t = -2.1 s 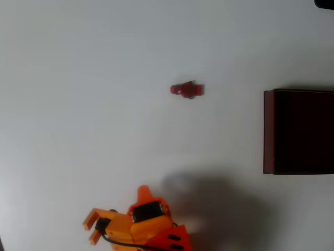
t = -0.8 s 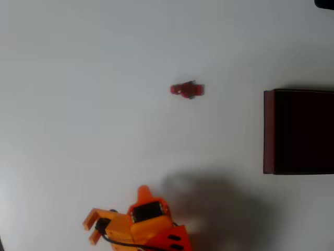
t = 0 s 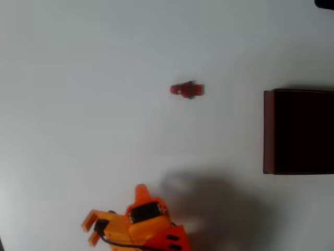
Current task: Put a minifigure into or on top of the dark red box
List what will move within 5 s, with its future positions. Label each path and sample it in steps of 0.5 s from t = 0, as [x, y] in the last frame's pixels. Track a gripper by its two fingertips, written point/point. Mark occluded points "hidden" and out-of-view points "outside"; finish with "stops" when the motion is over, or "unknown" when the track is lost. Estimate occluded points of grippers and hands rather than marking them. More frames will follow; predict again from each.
gripper: [144, 191]/[143, 189] [132, 190]/[135, 178] [146, 171]/[149, 152] [174, 158]/[175, 138] [189, 140]/[190, 120] [195, 117]/[198, 97] [190, 108]/[192, 88] [189, 102]/[190, 82] [197, 104]/[199, 85] [192, 102]/[194, 84] [195, 100]/[197, 84]

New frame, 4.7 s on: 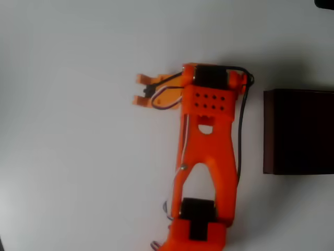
gripper: [194, 104]/[195, 86] [197, 99]/[199, 83] [199, 101]/[200, 92] [199, 102]/[200, 97] [201, 107]/[202, 101] [234, 136]/[237, 130] [306, 148]/[311, 144] [317, 152]/[331, 145] [297, 151]/[315, 135] [187, 178]/[197, 159] [138, 197]/[139, 183]

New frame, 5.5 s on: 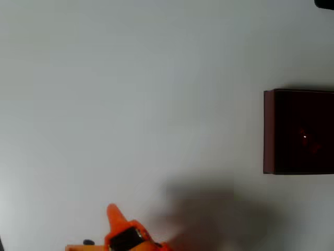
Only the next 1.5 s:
gripper: [114, 208]/[114, 208] [117, 202]/[117, 202] stops

